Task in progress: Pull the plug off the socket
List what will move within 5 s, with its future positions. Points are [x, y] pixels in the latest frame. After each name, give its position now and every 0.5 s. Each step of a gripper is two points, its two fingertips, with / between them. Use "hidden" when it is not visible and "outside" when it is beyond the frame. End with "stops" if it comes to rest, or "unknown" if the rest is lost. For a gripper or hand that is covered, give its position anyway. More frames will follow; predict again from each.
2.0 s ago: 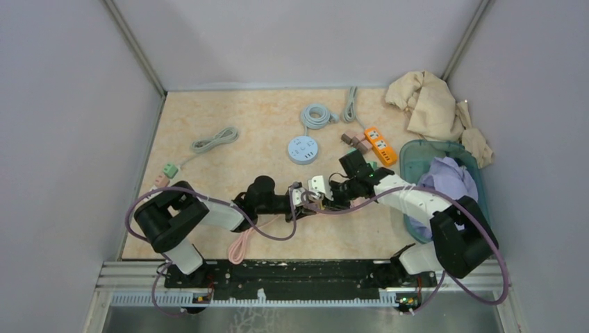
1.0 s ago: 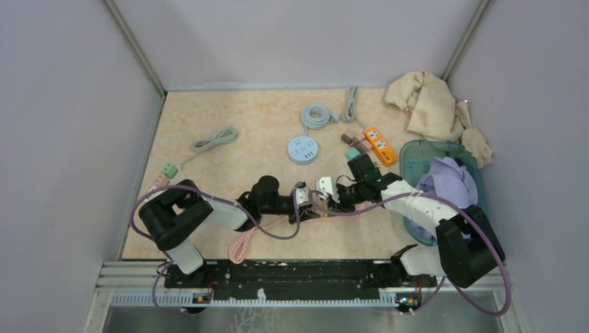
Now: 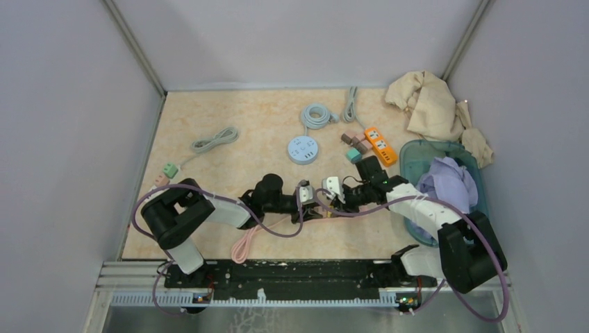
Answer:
yellow plug: [330, 212] [331, 212] [331, 212] [332, 213] [332, 213] [332, 211] [327, 200] [333, 187] [346, 165] [347, 157] [342, 153]
robot's left gripper: [322, 210]/[323, 217] [322, 211]/[323, 218] [323, 211]/[323, 218] [324, 211]/[324, 218] [325, 211]/[325, 218] [325, 211]/[326, 218] [326, 211]/[326, 218] [325, 209]/[326, 219] [321, 197]/[326, 218] [297, 143]/[311, 167] [271, 154]/[289, 173]
robot's right gripper: [329, 214]/[329, 208] [330, 216]/[329, 210] [331, 216]/[330, 209] [331, 216]/[330, 209] [332, 217]/[331, 210] [333, 214]/[334, 208] [325, 204]/[324, 197] [329, 191]/[329, 184] [342, 168]/[344, 162] [346, 152]/[349, 149] [340, 142]/[344, 139]

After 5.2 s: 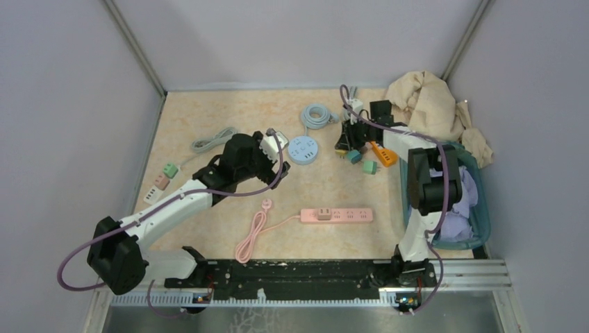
yellow plug: [341, 152] [326, 147] stops
robot's left gripper: [269, 152]/[287, 172] [267, 152]/[285, 171] [265, 151]/[284, 171] [262, 150]/[280, 170] [258, 147]/[276, 167] [256, 147]/[275, 167] [256, 147]/[275, 167] [256, 147]/[275, 167] [266, 153]/[283, 174] [290, 202]/[296, 226] [300, 202]/[306, 227]
robot's right gripper: [336, 147]/[339, 145] [333, 144]/[342, 141] [331, 139]/[337, 131] [329, 189]/[328, 166] [326, 206]/[324, 182] [321, 216]/[317, 192] [323, 220]/[318, 200] [322, 215]/[321, 209] [328, 208]/[326, 202] stops

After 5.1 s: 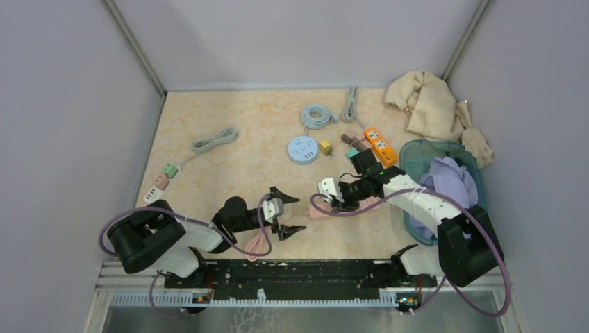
robot's left gripper: [301, 201]/[306, 226] [303, 199]/[311, 224] [307, 198]/[314, 222] [317, 196]/[322, 219] [321, 205]/[324, 220] stops

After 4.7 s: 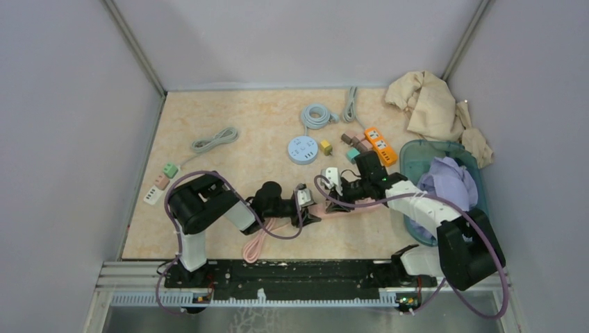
dusty pink plug: [329, 206] [330, 206] [329, 204] [329, 199] [328, 194] [335, 179] [338, 166] [337, 153] [339, 141] [341, 154] [335, 150]
robot's left gripper: [318, 207]/[321, 219] [320, 207]/[322, 218] [319, 207]/[321, 218] [320, 206]/[322, 218] [318, 205]/[321, 217] [314, 196]/[322, 215] [294, 182]/[308, 202] [272, 186]/[292, 194] [265, 186]/[288, 190] [263, 188]/[286, 192] [255, 180]/[280, 186]
robot's right gripper: [326, 207]/[326, 201] [327, 210]/[326, 203] [324, 207]/[324, 201] [325, 208]/[325, 202] [320, 200]/[320, 194] [331, 183]/[332, 176] [337, 157]/[340, 153] [334, 143]/[338, 140] [338, 134]/[343, 133] [338, 147]/[347, 146] [335, 134]/[356, 127]

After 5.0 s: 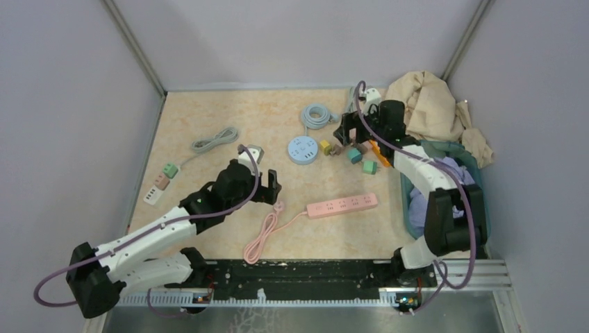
white power strip: [161, 185] [161, 185] [161, 185] hidden hidden [165, 187] [173, 190] [182, 191] [200, 190] [232, 187] [262, 184]
salmon pink plug: [162, 181] hidden hidden hidden hidden [166, 184] [174, 187] [183, 189] [201, 187] [233, 183] [263, 179]
robot's left gripper: [255, 178]/[279, 185] [222, 160]/[248, 170] [169, 154]/[197, 157] [152, 166]/[179, 161] [152, 173]/[174, 162] [156, 177]/[174, 163] [174, 181]/[189, 168] [180, 184]/[192, 176] [194, 184]/[202, 180] [225, 181]/[232, 179] [261, 174]/[267, 169]
robot's right gripper: [335, 133]/[355, 125] [329, 156]/[341, 138] stops

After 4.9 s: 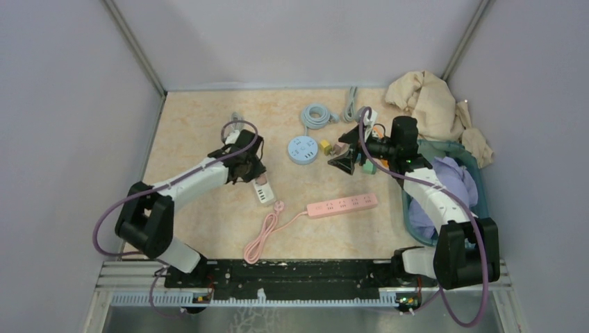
white power strip: [260, 185] [281, 180] [288, 178] [288, 178] [288, 178] [288, 178] [288, 178] [288, 178] [292, 178] [307, 181] [321, 185]
green plug: hidden hidden hidden hidden [280, 163] [280, 163] hidden hidden hidden hidden [307, 182]
salmon pink plug: [260, 179] [282, 173] [290, 171] [290, 171] [290, 171] [290, 171] [290, 171] hidden hidden hidden [320, 180]
robot's left gripper: [256, 175]/[262, 171] [279, 170]/[285, 164] [284, 169]/[302, 156] [260, 168]/[283, 174] [228, 161]/[253, 175] [216, 166]/[241, 177] [214, 166]/[240, 176] [214, 166]/[240, 176] [216, 166]/[242, 177] [242, 172]/[261, 191] [268, 185]/[279, 204]
robot's right gripper: [328, 160]/[339, 139] [329, 161]/[340, 140] [330, 161]/[340, 139] [330, 176]/[335, 152] [328, 182]/[331, 155] [314, 168]/[319, 141] [286, 171]/[295, 152] [280, 174]/[287, 160] [289, 175]/[292, 168] [315, 175]/[315, 168] [323, 184]/[321, 178]

